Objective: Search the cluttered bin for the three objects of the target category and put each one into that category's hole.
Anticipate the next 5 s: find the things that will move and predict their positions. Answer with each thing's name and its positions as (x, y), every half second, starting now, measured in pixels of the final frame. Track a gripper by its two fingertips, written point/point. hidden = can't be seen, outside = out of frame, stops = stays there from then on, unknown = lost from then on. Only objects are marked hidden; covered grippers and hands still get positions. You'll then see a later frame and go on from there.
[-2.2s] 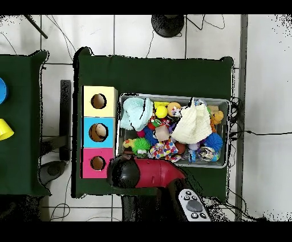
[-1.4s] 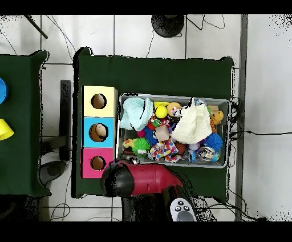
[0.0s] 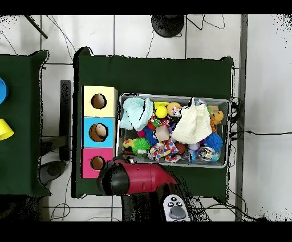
gripper: (119, 160)/(128, 158) (120, 161)/(130, 160) (119, 164)/(128, 163) (119, 157)/(128, 156) (121, 148)/(130, 147) (121, 147)/(130, 146) (122, 143)/(131, 142) (122, 141)/(131, 140) (122, 140)/(131, 139) (122, 139)/(131, 138) (122, 143)/(131, 142)

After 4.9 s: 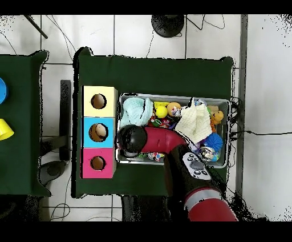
gripper: (122, 142)/(131, 141) (123, 141)/(133, 140) (129, 129)/(138, 128) (133, 116)/(143, 114) (135, 108)/(144, 106) (135, 109)/(143, 106) (131, 109)/(140, 106) (130, 108)/(137, 105) (131, 108)/(139, 105) (130, 108)/(138, 105) (134, 107)/(134, 107)

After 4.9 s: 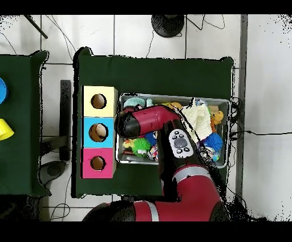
light blue cloth: (137, 114) (138, 114) (138, 113) (138, 112) (137, 112) (138, 112) (139, 113) (142, 116) (150, 117) (160, 114) (164, 110)
gripper: (134, 107)/(134, 107) (134, 107)/(134, 107) (136, 106)/(136, 106) (140, 101)/(140, 101) (141, 104)/(141, 104) (138, 105)/(138, 105) (137, 108)/(137, 108) (142, 111)/(142, 111) (155, 113)/(155, 113) (166, 107)/(166, 107) (171, 103)/(171, 103)

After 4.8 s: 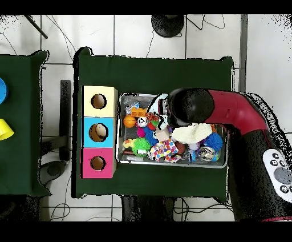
light blue cloth: (163, 111) (166, 109) (167, 107) (166, 105) (162, 105) stops
gripper: (170, 104)/(170, 104) (173, 101)/(173, 101) (176, 97)/(176, 97) (166, 98)/(176, 96) (165, 97)/(175, 96) (164, 97)/(174, 95) (164, 97)/(174, 95) (156, 97)/(165, 94) (149, 94)/(159, 90) (150, 94)/(160, 90) (154, 95)/(164, 92)

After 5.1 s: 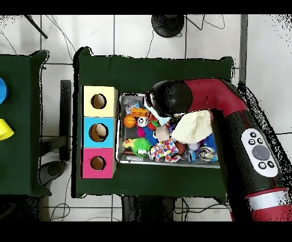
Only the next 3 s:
gripper: (155, 95)/(164, 92) (154, 97)/(163, 94) (153, 99)/(162, 96) (152, 100)/(161, 97) (153, 101)/(162, 98) (152, 100)/(161, 98) (154, 97)/(162, 95)

